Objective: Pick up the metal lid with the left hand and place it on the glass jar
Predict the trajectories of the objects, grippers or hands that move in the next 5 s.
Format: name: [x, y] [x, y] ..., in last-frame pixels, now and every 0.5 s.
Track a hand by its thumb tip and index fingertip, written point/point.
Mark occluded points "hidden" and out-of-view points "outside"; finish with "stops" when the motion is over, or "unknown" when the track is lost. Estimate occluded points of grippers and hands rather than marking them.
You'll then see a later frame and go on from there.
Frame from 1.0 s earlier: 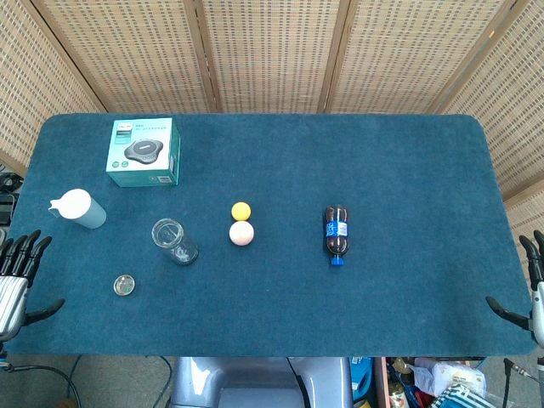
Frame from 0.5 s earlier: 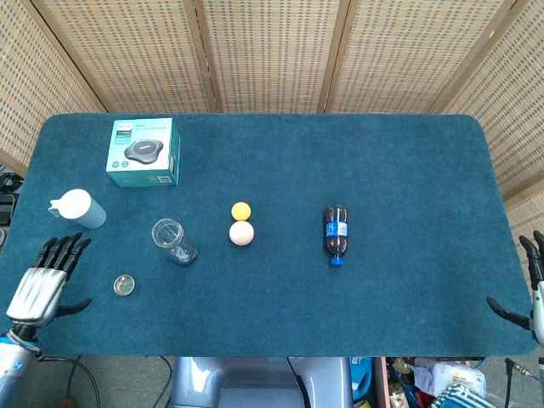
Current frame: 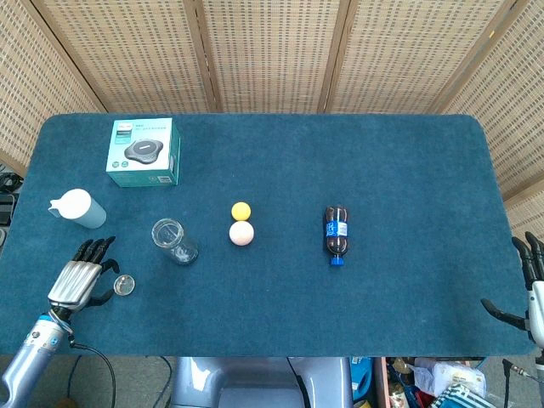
round metal lid: [124, 285] [124, 285] [124, 285] [124, 285] [122, 285] [116, 268] [134, 231] [158, 228] [164, 231] stops
left robot hand: [113, 291]/[117, 272] [116, 289]/[120, 277] [117, 287]/[120, 280] [119, 286]/[121, 281] [118, 286]/[119, 281] [112, 268]/[114, 264] [129, 230]/[131, 225] [155, 227]/[156, 223] [162, 230]/[164, 226] [164, 234]/[172, 194] [143, 240]/[146, 187]

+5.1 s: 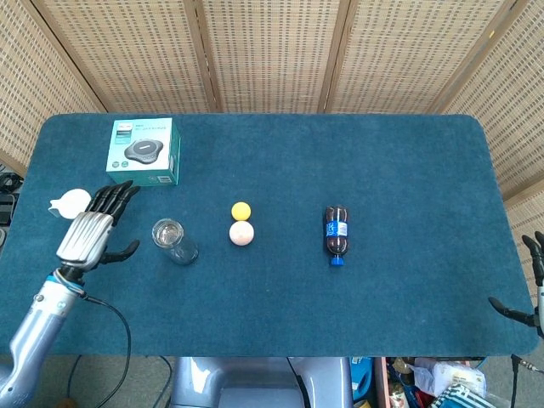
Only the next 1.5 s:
left robot hand: [138, 241]/[139, 187] [122, 243]/[147, 233] [145, 242]/[169, 234] [150, 244]/[172, 239]

